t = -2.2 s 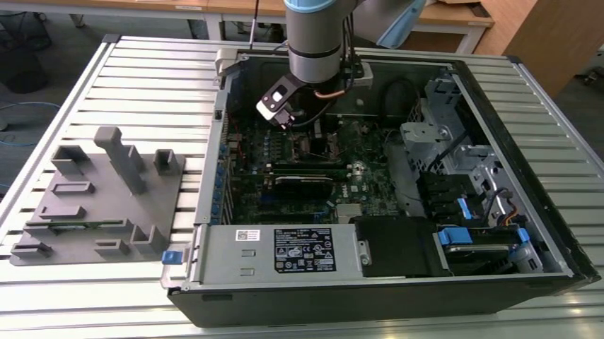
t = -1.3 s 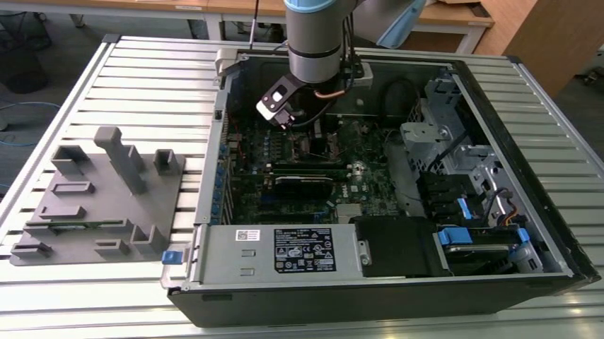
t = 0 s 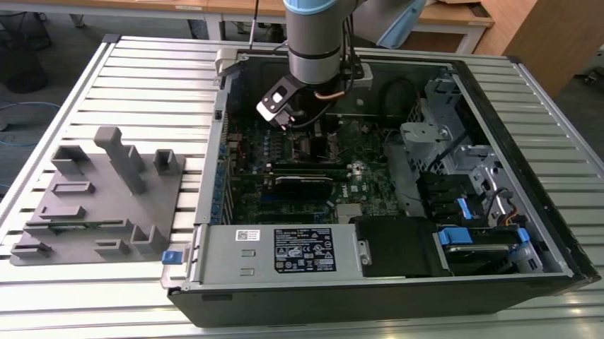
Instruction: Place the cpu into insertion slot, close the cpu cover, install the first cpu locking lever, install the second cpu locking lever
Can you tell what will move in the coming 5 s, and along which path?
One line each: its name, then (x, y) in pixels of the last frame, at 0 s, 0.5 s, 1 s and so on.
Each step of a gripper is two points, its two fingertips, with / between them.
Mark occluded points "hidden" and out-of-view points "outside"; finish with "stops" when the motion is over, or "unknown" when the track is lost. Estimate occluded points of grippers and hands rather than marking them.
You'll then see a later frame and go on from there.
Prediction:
gripper: (317, 167)/(314, 144) (317, 165)/(314, 142) (318, 163)/(314, 140) (318, 163)/(315, 140) (318, 163)/(315, 140) (318, 162)/(315, 142) (317, 158)/(315, 147) (316, 155)/(316, 150) stops

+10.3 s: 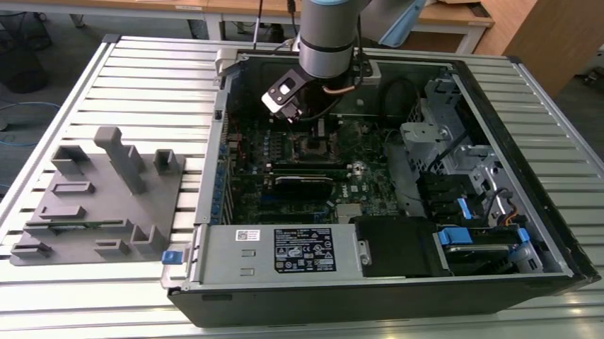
gripper: (315, 154)/(315, 154) (315, 152)/(315, 152) (315, 148)/(315, 148) (316, 146)/(316, 146) (316, 146)/(316, 146) (316, 146)/(316, 146) (316, 145)/(316, 145) (316, 143)/(316, 143) (317, 141)/(317, 141) (317, 139)/(317, 139) (317, 136)/(317, 136)

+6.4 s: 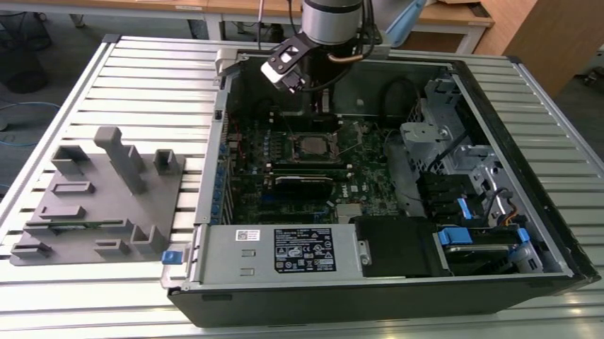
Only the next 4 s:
gripper: (317, 136)/(317, 136) (318, 134)/(318, 134) (318, 132)/(318, 132) (318, 132)/(318, 132) (320, 132)/(320, 132) (323, 132)/(323, 132) (326, 132)/(326, 132) (329, 132)/(329, 132) (332, 132)/(332, 132)

